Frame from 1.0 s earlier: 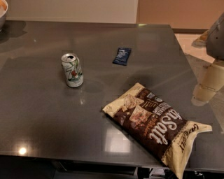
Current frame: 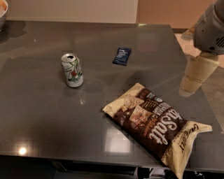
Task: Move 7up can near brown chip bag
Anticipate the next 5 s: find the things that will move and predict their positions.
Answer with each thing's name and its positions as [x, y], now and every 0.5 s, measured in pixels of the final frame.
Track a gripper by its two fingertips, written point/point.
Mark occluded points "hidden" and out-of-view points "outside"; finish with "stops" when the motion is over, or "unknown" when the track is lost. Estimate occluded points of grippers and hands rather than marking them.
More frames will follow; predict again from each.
white and green 7up can: [72, 71] [72, 71] [72, 71] [72, 71] [72, 71] [72, 71] [72, 71] [72, 72] [72, 72] [85, 70] [101, 71]
robot gripper: [184, 94]/[183, 37] [162, 84]/[161, 31] [139, 73]/[140, 25] [119, 74]/[123, 30] [99, 75]/[106, 36] [83, 76]/[92, 42] [76, 77]/[83, 52] [68, 78]/[74, 62] [66, 77]/[72, 65] [79, 74]/[85, 63] [96, 74]/[101, 64]

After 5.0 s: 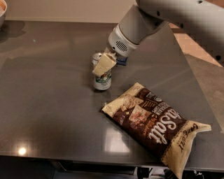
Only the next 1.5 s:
white and green 7up can: [101, 71] [113, 78] [117, 79] [118, 79]
robot gripper: [96, 74]/[101, 64] [108, 81]/[113, 70] [112, 83]/[117, 72] [113, 84]/[118, 73]

